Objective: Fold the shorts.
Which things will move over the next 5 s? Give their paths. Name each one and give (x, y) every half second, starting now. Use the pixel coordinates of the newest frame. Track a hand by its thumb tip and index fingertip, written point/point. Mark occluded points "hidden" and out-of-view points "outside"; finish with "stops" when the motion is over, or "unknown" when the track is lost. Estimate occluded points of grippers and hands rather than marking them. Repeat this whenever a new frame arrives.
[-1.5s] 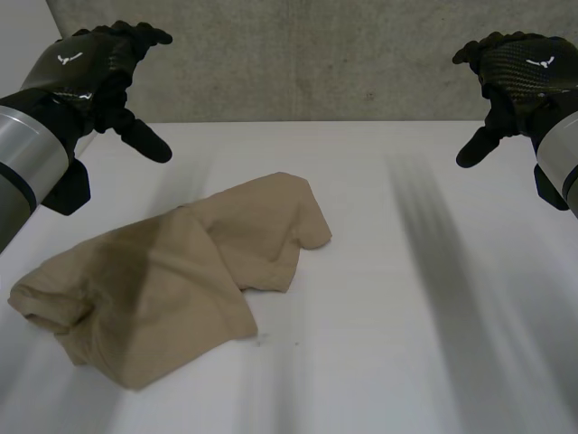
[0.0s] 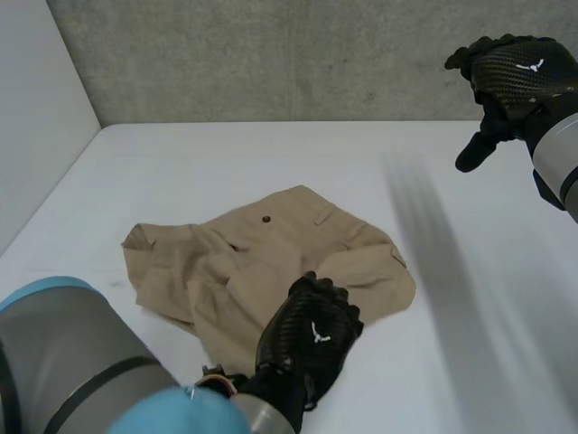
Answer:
khaki shorts: (274, 274) (274, 276) (271, 255) (264, 179) (281, 216) (296, 255) (307, 298) (304, 281) (293, 225) stops
left black robot hand: (338, 317)/(345, 294) (238, 277)/(269, 184) (236, 267)/(263, 205) (203, 118)/(204, 97) (185, 209)/(192, 187) (181, 249)/(192, 227) (200, 214)/(208, 193) (200, 194)/(208, 147) (188, 184)/(197, 95) (192, 284)/(199, 195) (195, 329)/(203, 241)
right black robot hand: (461, 167)/(446, 66) (440, 248)/(406, 175) (398, 251)/(374, 205) (398, 137)/(381, 115) (404, 198)/(388, 173) (405, 225)/(391, 200) (398, 203)/(386, 184) (400, 193)/(383, 154) (408, 192)/(381, 116) (406, 249)/(384, 202) (401, 256)/(387, 232)

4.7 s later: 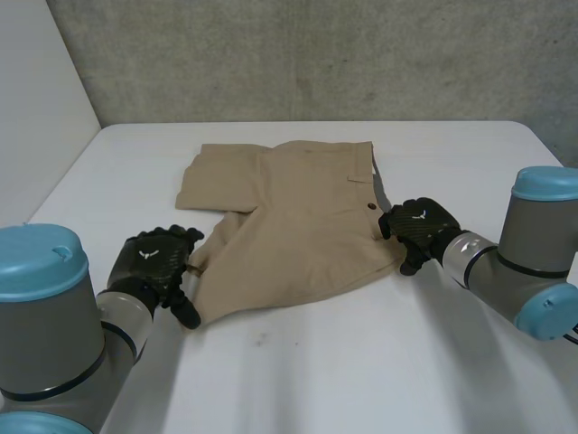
khaki shorts: (293, 225) (291, 225) (293, 236) (296, 247) (304, 252) (316, 252) (328, 252) (332, 252) (330, 250) (380, 258) (327, 252)
left black robot hand: (194, 325)/(201, 235) (196, 333)/(204, 245) (177, 312)/(187, 251) (158, 292)/(169, 258) (165, 265)/(178, 231) (191, 234)/(205, 181) (216, 203)/(231, 132) (219, 233)/(234, 148) (207, 290)/(222, 199) (199, 285)/(213, 191) (196, 285)/(209, 190)
right black robot hand: (406, 271)/(386, 236) (397, 246)/(388, 230) (422, 263)/(411, 246) (447, 281)/(433, 262) (451, 269)/(435, 239) (440, 237)/(423, 188) (430, 205)/(411, 138) (432, 242)/(415, 182) (440, 297)/(432, 269) (517, 259)/(509, 240) (318, 299)/(297, 281)

